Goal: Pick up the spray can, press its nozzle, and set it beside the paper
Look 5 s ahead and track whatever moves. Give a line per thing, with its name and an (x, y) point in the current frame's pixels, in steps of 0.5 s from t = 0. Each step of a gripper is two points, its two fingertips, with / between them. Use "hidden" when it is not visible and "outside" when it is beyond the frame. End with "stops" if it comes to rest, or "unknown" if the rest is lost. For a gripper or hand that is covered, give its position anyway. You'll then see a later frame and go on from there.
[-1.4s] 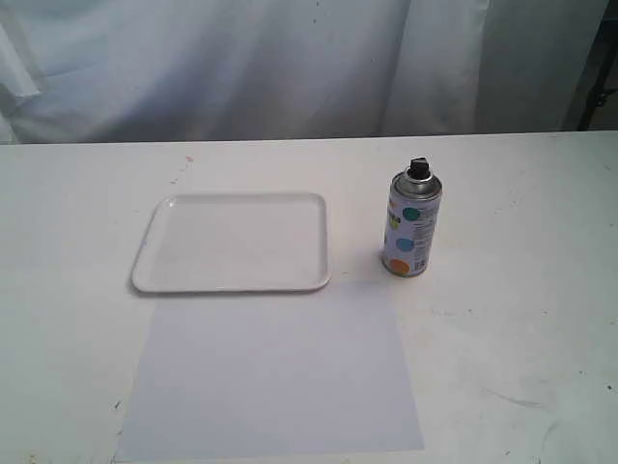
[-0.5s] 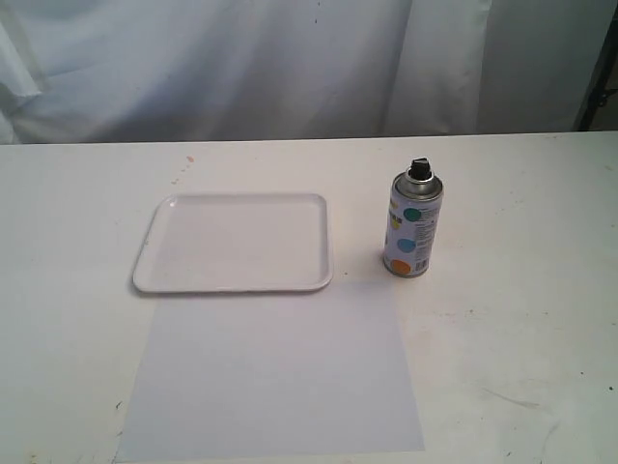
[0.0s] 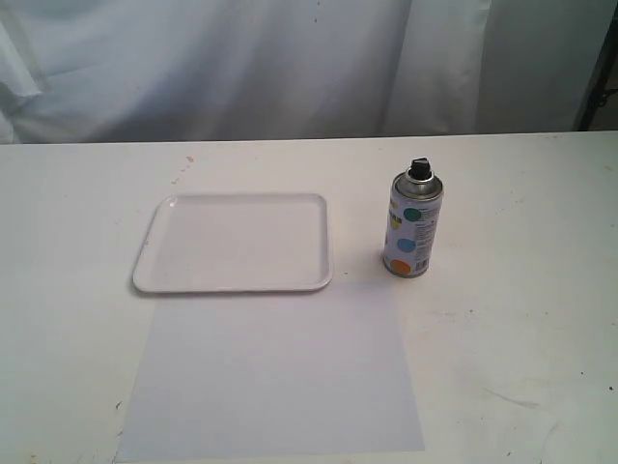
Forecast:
spray can with colored dots: (412, 221) (412, 221) (412, 221) (412, 221) (412, 221) (412, 221) (412, 221) (411, 221) (409, 220) (411, 209) (412, 197)
robot's right gripper: outside outside outside (604, 141)/(604, 141) (555, 202)/(555, 202) (522, 227)/(522, 227) (463, 269)/(489, 262) (421, 230)/(466, 215) (385, 230)/(427, 211) (383, 215)/(418, 200) (385, 209)/(417, 196)

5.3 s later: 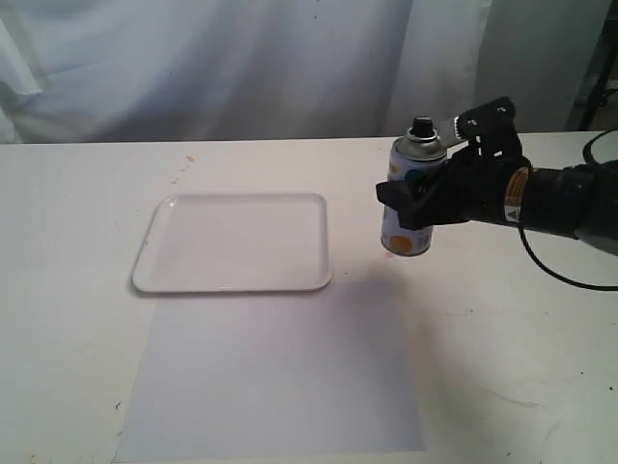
spray can with colored dots: (412, 190) (379, 204) (345, 218) (340, 213) (343, 193) (361, 205) hidden hidden (350, 309) (349, 323) (352, 329)
robot's right gripper: (379, 191)/(415, 173) (334, 193)/(373, 161) (312, 210)/(353, 175) (293, 229)/(334, 189) (297, 175)/(349, 157) (331, 217)/(375, 182) (320, 259)/(341, 200) (358, 300)/(385, 246) (325, 318)/(352, 262) (322, 332)/(347, 275) (333, 342)/(354, 284)

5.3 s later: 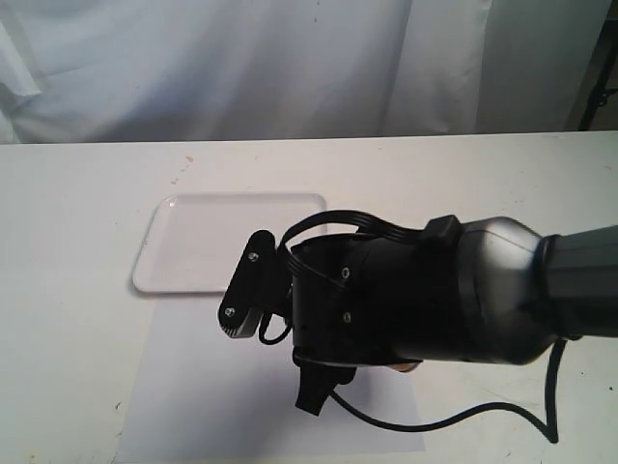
spray can with colored dots: (352, 329) hidden hidden hidden (340, 330) (344, 331) (344, 343) (346, 352) (351, 356) stops
robot's left gripper: outside outside outside outside (37, 263)/(37, 263) (156, 294)/(156, 294) (206, 301)/(206, 301) (226, 317)/(226, 317) (234, 329)/(234, 329) (239, 327)/(239, 327) (242, 329)/(242, 329)
robot's right gripper: (332, 342)/(353, 283) (324, 345)/(345, 285) (323, 344)/(343, 284) (316, 344)/(339, 286) (312, 346)/(336, 288) (320, 355)/(338, 292) (319, 369)/(340, 303) (332, 382)/(346, 316) stops

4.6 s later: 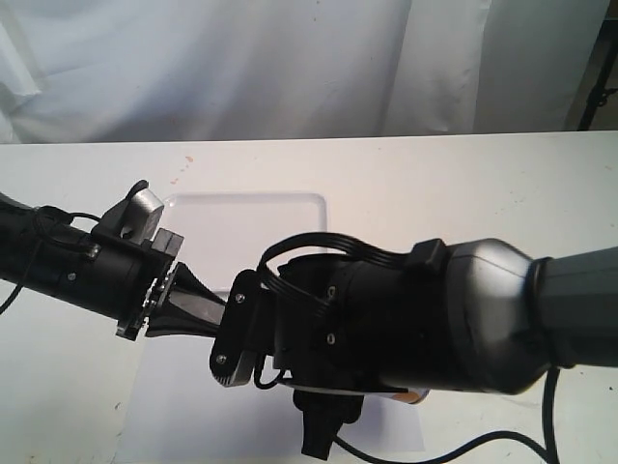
spray can with colored dots: (351, 356) (351, 355) (351, 355) (351, 355) (350, 355) (355, 353) (373, 309) (351, 178) (303, 155) (283, 162) (272, 182)
robot's left gripper: (239, 326)/(239, 326) (243, 327)/(243, 327) (259, 339)/(259, 339) (259, 339)/(259, 339) (259, 339)/(259, 339) (158, 232)/(158, 232) outside outside outside outside outside
robot's right gripper: (336, 381)/(350, 316) (332, 381)/(346, 316) (332, 381)/(346, 317) (332, 381)/(346, 317) (332, 381)/(346, 317) (335, 381)/(349, 316) (342, 319)/(379, 273) (306, 155)/(355, 137) (269, 145)/(312, 130) (255, 160)/(295, 141) (244, 176)/(281, 156)

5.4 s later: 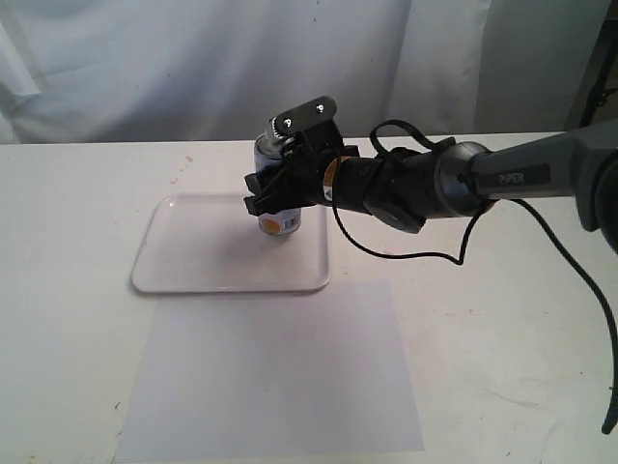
spray can with colored dots: (278, 181) (271, 188) (264, 196) stops
robot's right gripper: (252, 181)/(288, 163) (245, 192)/(280, 173) (237, 188)/(280, 166) (231, 109)/(282, 88) outside (416, 8)/(416, 8) outside outside outside outside outside

